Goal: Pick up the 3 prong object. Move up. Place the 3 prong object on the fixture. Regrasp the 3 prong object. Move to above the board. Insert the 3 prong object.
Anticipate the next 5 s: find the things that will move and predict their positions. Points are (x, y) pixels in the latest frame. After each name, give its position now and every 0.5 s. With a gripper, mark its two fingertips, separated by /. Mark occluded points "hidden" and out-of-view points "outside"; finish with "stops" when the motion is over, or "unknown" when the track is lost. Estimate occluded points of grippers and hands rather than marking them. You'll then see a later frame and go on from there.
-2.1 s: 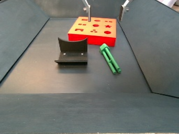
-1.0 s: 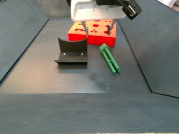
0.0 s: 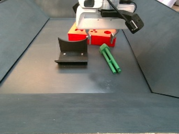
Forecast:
green three-prong object: (109, 57) (109, 57) (109, 57) (109, 57) (109, 57) (109, 57) (107, 58) (108, 58) (108, 59) (109, 53) (110, 43)
gripper: (91, 43)/(109, 42) (96, 45)/(114, 45) (95, 48)/(113, 48) (94, 49)/(111, 49) (94, 50)/(111, 49) (94, 52)/(111, 51) (99, 51)/(107, 51) (100, 52)/(108, 51) (100, 52)/(108, 52) (100, 47)/(108, 47) (101, 39)/(109, 39)

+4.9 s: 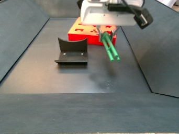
green three-prong object: (110, 46) (112, 35) (113, 20) (109, 9) (99, 6) (88, 5) (80, 11) (72, 18) (74, 20) (75, 21) (75, 33)
gripper: (101, 40)/(109, 40) (101, 30)/(110, 30) (103, 16)/(113, 16) (98, 8)/(109, 9) (90, 6)/(101, 7) (80, 5)/(92, 6) (72, 11)/(83, 11) (67, 10)/(78, 10) (68, 9)/(78, 9) (69, 7)/(79, 7) (70, 16)/(79, 16)

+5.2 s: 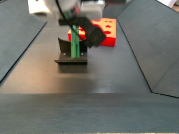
green three-prong object: (75, 38) (74, 39) (73, 41) (73, 42) stops
gripper: (70, 23)/(79, 23) (70, 29)/(79, 29) (66, 29)/(82, 29) (62, 18)/(83, 18) (60, 2)/(83, 2) outside outside outside outside outside outside

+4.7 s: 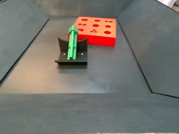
green three-prong object: (73, 42) (73, 42) (73, 42) (73, 42) (73, 41) (73, 35) (72, 25) (71, 9) (70, 0) hidden hidden
gripper: outside outside outside (62, 17)/(83, 15) (63, 31)/(83, 30) (69, 38)/(78, 37) (68, 20)/(77, 18) outside outside outside outside

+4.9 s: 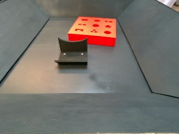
green three-prong object: hidden hidden hidden hidden (84, 0) (83, 0) (81, 3) (82, 6) (86, 9) (89, 11) (92, 13)
gripper: outside outside outside outside outside outside outside outside outside (87, 2)/(93, 0) (87, 6)/(93, 4)

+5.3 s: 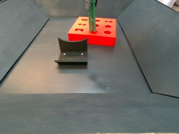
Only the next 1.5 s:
green three-prong object: (92, 15) (92, 15) (94, 16) (95, 23)
gripper: (88, 8)/(94, 6) (88, 8)/(94, 6) (90, 9)/(96, 7) (91, 18)/(96, 16)

